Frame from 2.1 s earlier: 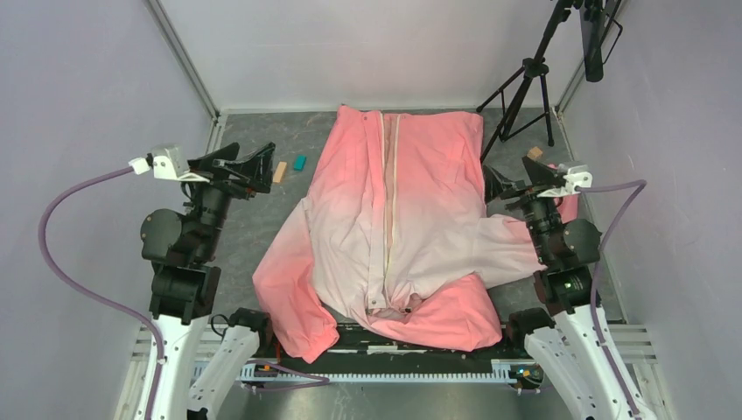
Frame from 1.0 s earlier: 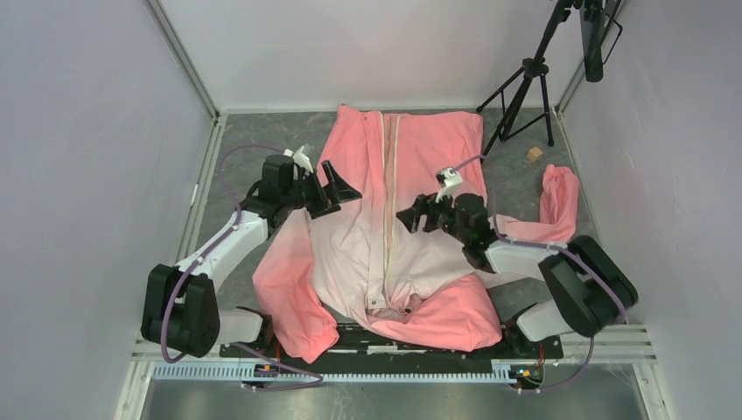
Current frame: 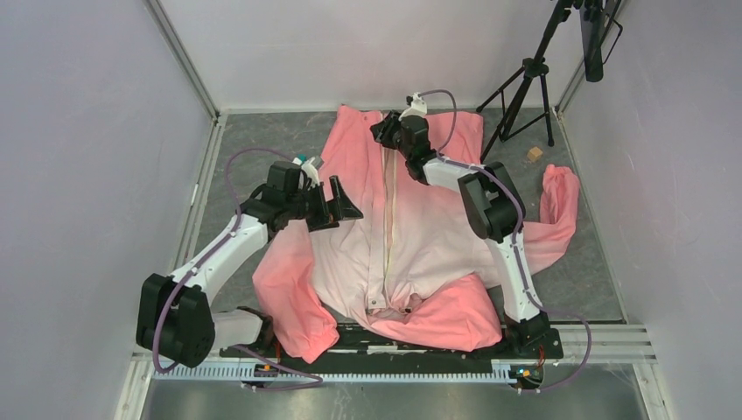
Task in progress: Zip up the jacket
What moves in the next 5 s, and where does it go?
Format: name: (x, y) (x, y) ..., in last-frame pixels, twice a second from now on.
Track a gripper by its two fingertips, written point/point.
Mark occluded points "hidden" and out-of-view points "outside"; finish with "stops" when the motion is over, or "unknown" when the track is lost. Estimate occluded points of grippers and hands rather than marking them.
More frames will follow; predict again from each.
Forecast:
robot's left gripper: (340, 223)/(361, 215) (339, 218)/(360, 210) (339, 218)/(361, 210) (340, 217)/(362, 209) (340, 207)/(359, 196) (350, 164)/(358, 149) (351, 137)/(354, 123) (352, 122)/(355, 112) (354, 119)/(355, 114) (351, 115)/(351, 115) (346, 113)/(346, 113)
robot's right gripper: (374, 127)/(382, 129) (379, 131)/(388, 134) (380, 135)/(387, 138) (376, 130)/(382, 132) (374, 123)/(374, 123) (371, 128)/(371, 128) (370, 131)/(370, 131) (365, 132)/(365, 132) (363, 132)/(363, 132) (364, 130)/(374, 130) (384, 114)/(405, 111)

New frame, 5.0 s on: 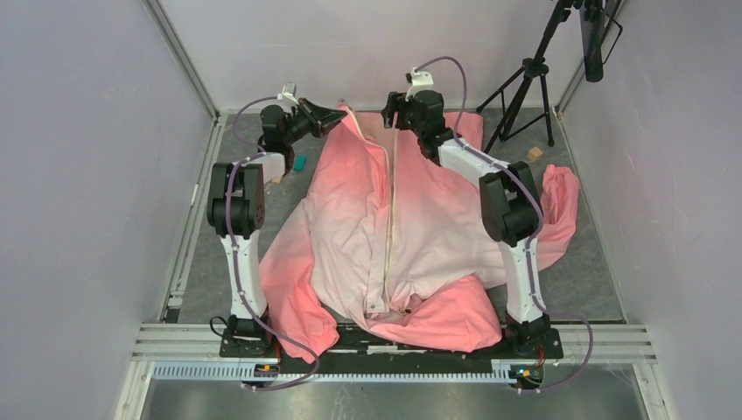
robot's left gripper: (346, 113)/(346, 113) (347, 123)/(347, 123) (347, 121)/(347, 121) (347, 121)/(347, 121) (354, 120)/(354, 120) (369, 140)/(369, 140) stops
robot's right gripper: (385, 112)/(406, 109) (392, 124)/(416, 119) (401, 127)/(414, 124) (407, 124)/(408, 124) (411, 118)/(411, 118) (411, 148)/(411, 148) (403, 149)/(403, 149) (398, 147)/(398, 147) stops

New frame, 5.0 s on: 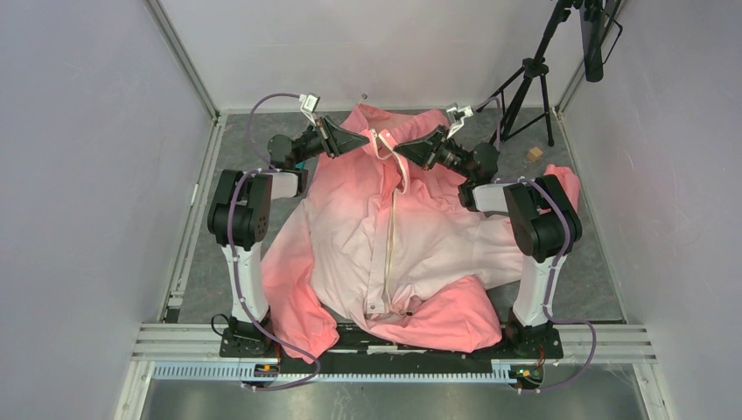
robot's left gripper: (369, 138)/(369, 138) (368, 137)/(368, 137) (371, 138)/(371, 138) (373, 138)/(373, 138) (375, 140)/(375, 140) stops

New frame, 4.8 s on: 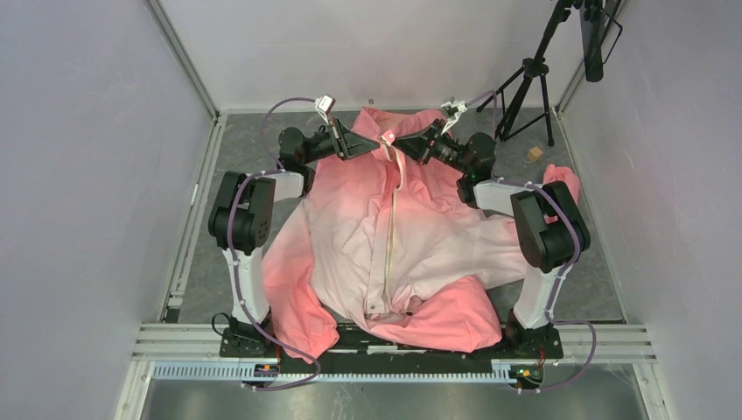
robot's left gripper: (380, 144)/(380, 144) (377, 145)/(377, 145) (373, 149)/(375, 147) (347, 149)/(359, 141) (357, 110)/(368, 108) (369, 115)/(380, 116) (371, 121)/(381, 121) (364, 131)/(374, 132) (364, 132)/(373, 132) (361, 144)/(366, 132) (355, 121)/(365, 108)

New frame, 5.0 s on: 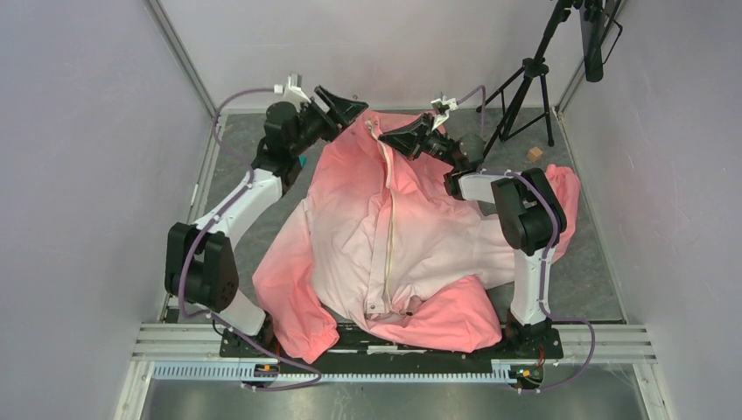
robot's left gripper: (354, 116)/(366, 104) (373, 104)/(384, 104) (375, 119)/(382, 119) (377, 121)/(377, 121) (372, 120)/(372, 120) (371, 118)/(371, 118) (369, 114)/(369, 114) stops
robot's right gripper: (380, 136)/(380, 136) (379, 138)/(379, 138) (378, 137)/(378, 137) (377, 138)/(377, 138) (381, 136)/(388, 131) (374, 141)/(387, 134) (365, 144)/(375, 143) (361, 133)/(369, 133) (358, 129)/(365, 128) (357, 128)/(360, 128) (356, 128)/(357, 127)

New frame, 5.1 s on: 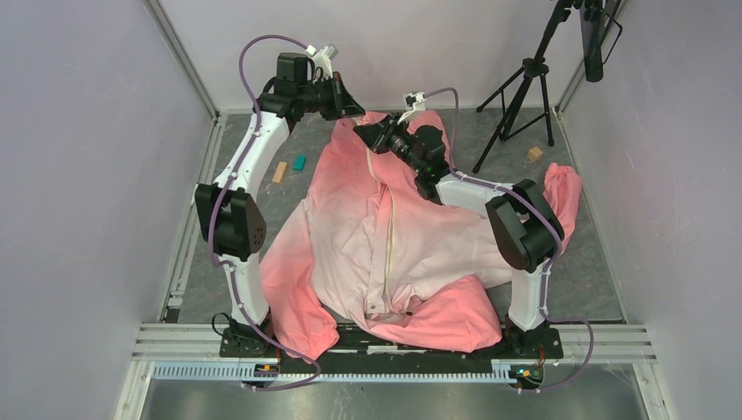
robot's left gripper: (365, 112)/(365, 112) (361, 113)/(361, 113) (355, 115)/(355, 115) (348, 108)/(357, 106) (348, 132)/(364, 125) (374, 136)/(382, 130) (380, 138)/(380, 138) (383, 147)/(383, 147) (387, 156)/(387, 156) (359, 135)/(377, 132) (336, 163)/(357, 160)
robot's right gripper: (355, 127)/(357, 127) (355, 130)/(355, 130) (358, 138)/(358, 138) (364, 153)/(364, 153) (369, 150)/(369, 150) (372, 153)/(372, 153) (373, 153)/(375, 151) (385, 170)/(397, 156) (381, 165)/(385, 159) (442, 159)/(442, 159) (427, 140)/(451, 130)

